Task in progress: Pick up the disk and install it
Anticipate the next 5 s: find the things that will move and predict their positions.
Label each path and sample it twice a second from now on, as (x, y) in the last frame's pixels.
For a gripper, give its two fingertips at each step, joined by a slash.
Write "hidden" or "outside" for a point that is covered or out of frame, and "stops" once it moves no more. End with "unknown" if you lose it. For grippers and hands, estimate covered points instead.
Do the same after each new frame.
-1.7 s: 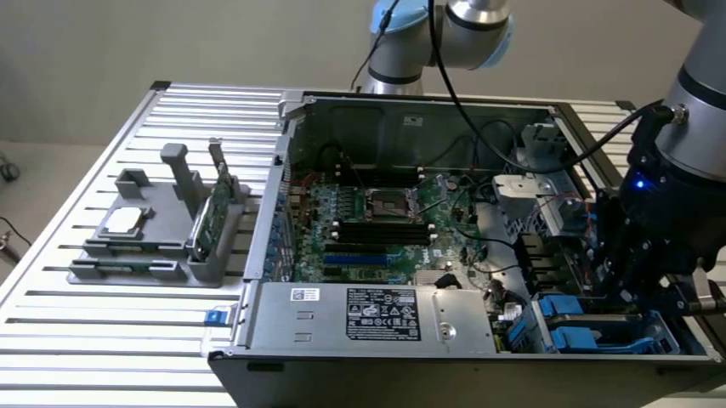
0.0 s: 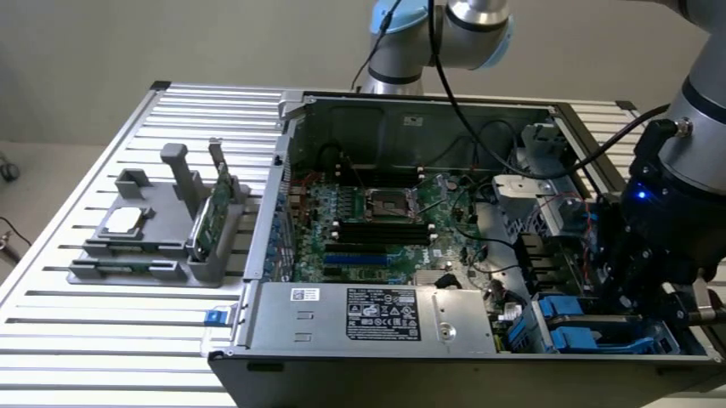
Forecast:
gripper: (619, 312)/(615, 305) (618, 313)/(613, 305) (618, 313)/(614, 305) (633, 307)/(623, 292) (648, 296)/(637, 280) (661, 283)/(650, 266) (652, 273)/(641, 256) (633, 263)/(623, 248) (625, 263)/(615, 248) (619, 269)/(610, 254) (615, 272)/(606, 257)

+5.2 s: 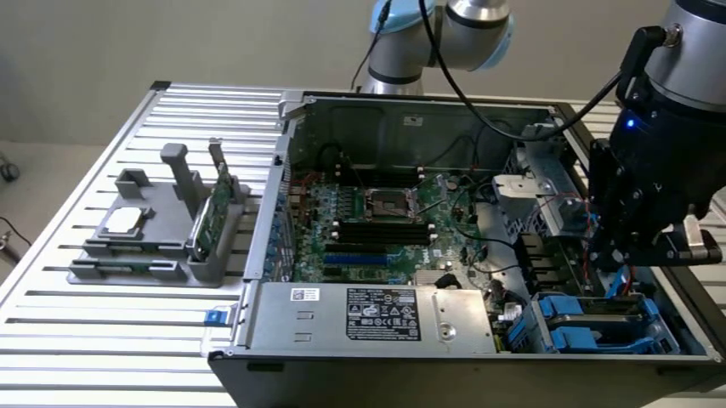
gripper: (614, 273)/(605, 258) (611, 275)/(603, 260) (608, 275)/(602, 263) (605, 273)/(602, 267) (604, 275)/(601, 269) (605, 283)/(602, 276) (604, 291)/(601, 284) (603, 296)/(600, 289) (604, 297)/(601, 291) (602, 301)/(599, 295) (602, 303)/(599, 297)

